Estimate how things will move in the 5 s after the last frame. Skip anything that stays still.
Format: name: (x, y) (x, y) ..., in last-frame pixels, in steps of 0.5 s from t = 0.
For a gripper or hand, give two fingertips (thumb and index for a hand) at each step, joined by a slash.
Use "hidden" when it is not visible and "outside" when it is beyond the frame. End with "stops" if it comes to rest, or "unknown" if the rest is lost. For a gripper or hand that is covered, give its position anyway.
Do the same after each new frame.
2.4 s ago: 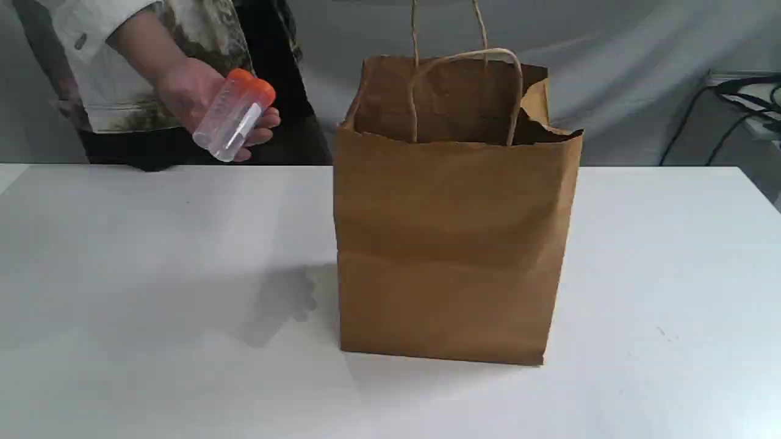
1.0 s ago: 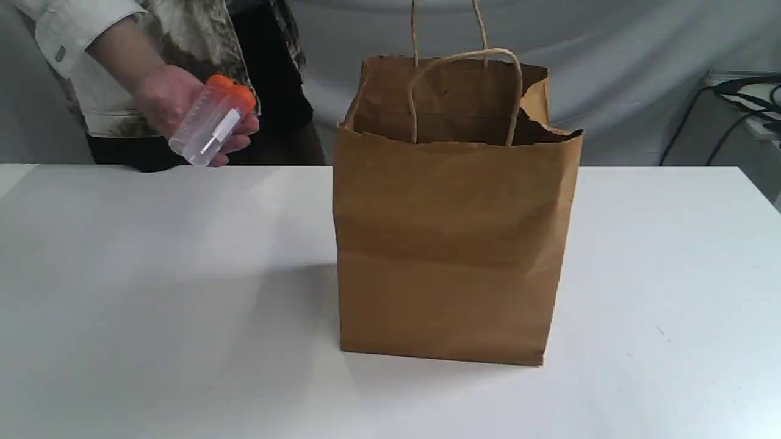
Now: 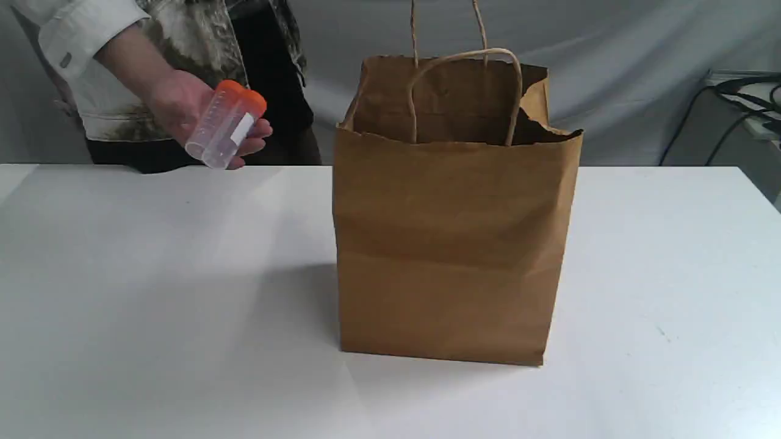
brown paper bag: (454, 213) (454, 213) (454, 213) (454, 213) (454, 213) (454, 213) (451, 215) (426, 224) (411, 236) (430, 252) (435, 254)
left gripper: outside outside outside outside outside (376, 49)/(382, 34) (402, 80)/(410, 63) (373, 92)/(380, 77) (358, 103)/(364, 91) (390, 110)/(395, 98) (392, 106)/(397, 95)

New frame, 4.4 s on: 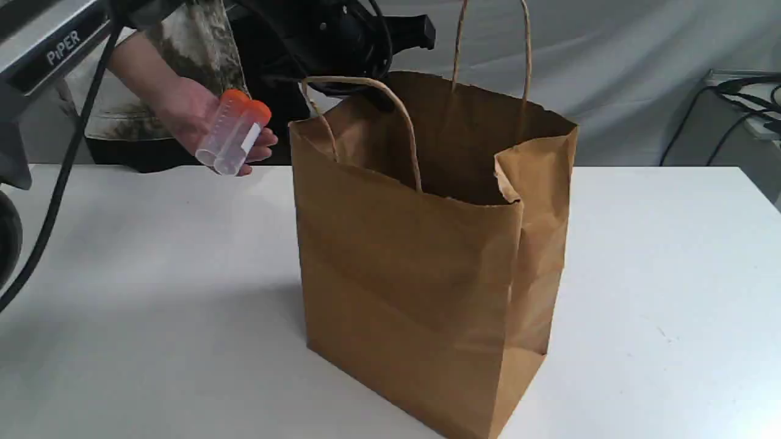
brown paper bag: (430, 251) (434, 254) (434, 254) (429, 252) (428, 251) (428, 251) (428, 254) (445, 244) (437, 266) (425, 285) (425, 284)
left gripper: (389, 111)/(394, 99) (392, 107)/(396, 96) (389, 106)/(394, 95) (381, 108)/(388, 97) (381, 108)/(387, 97) (380, 109)/(387, 98) (363, 104)/(370, 92) (340, 96)/(348, 85) (315, 118)/(324, 108) (305, 133)/(315, 123) (306, 131)/(317, 120)
right gripper: outside outside outside (394, 191)/(466, 135) (397, 141)/(467, 96) (368, 126)/(407, 98) (386, 79)/(398, 66) (431, 27)/(442, 17) (413, 14)/(424, 5) (386, 20)/(397, 10) (382, 23)/(394, 12)

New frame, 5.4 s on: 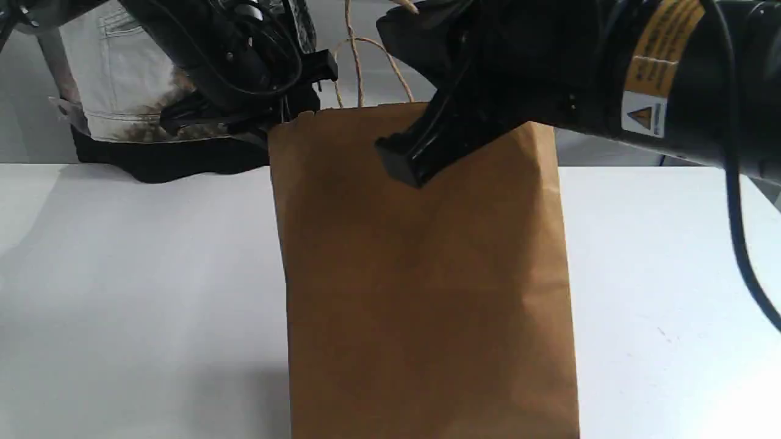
brown paper bag: (425, 283) (392, 250) (360, 217) (363, 218) stops
left gripper: (307, 129)/(318, 118) (295, 99)/(304, 88) (283, 68)/(290, 57) (277, 65)/(286, 54) (272, 63)/(282, 50) (269, 61)/(279, 48) outside outside outside outside outside
right gripper: (378, 26)/(392, 13) (370, 51)/(383, 39) (362, 77)/(375, 65) (361, 83)/(390, 74) (360, 90)/(406, 82) (387, 87)/(452, 55) (493, 92)/(576, 22) (588, 116)/(680, 46) outside outside outside
hand on the left: outside outside (146, 160)/(131, 165) (150, 157)/(134, 162) (153, 155)/(137, 160) (153, 155)/(137, 159) (160, 154)/(145, 158) (184, 143)/(170, 147) (206, 122)/(192, 123) (225, 109)/(211, 110) (245, 96)/(231, 96)
hand on the right: outside outside outside outside outside outside outside (331, 74)/(340, 79) (386, 83)/(395, 89) (407, 87)/(417, 93) (429, 90)/(439, 97)

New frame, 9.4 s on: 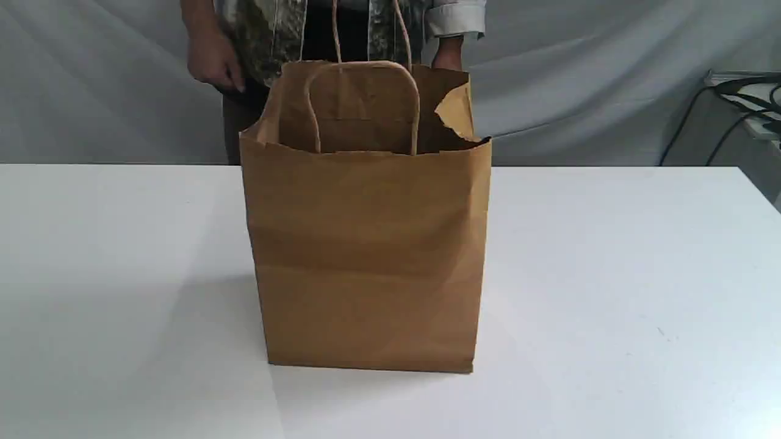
hand on the left: (243, 90)/(229, 88) (244, 91)/(231, 88) (245, 91)/(232, 89) (246, 91)/(233, 89) (250, 89)/(237, 88) (245, 91)/(232, 89) (220, 69)/(210, 66) (220, 51)/(214, 51) (219, 60)/(211, 59) (225, 80)/(212, 76) (231, 85)/(217, 84)
hand on the right: (433, 93)/(443, 99) (433, 92)/(443, 98) (433, 92)/(443, 98) (433, 91)/(443, 98) (433, 92)/(443, 99) (436, 95)/(445, 101) (436, 107)/(445, 113) outside (430, 101)/(441, 108) (442, 86)/(455, 92) (421, 79)/(432, 85)

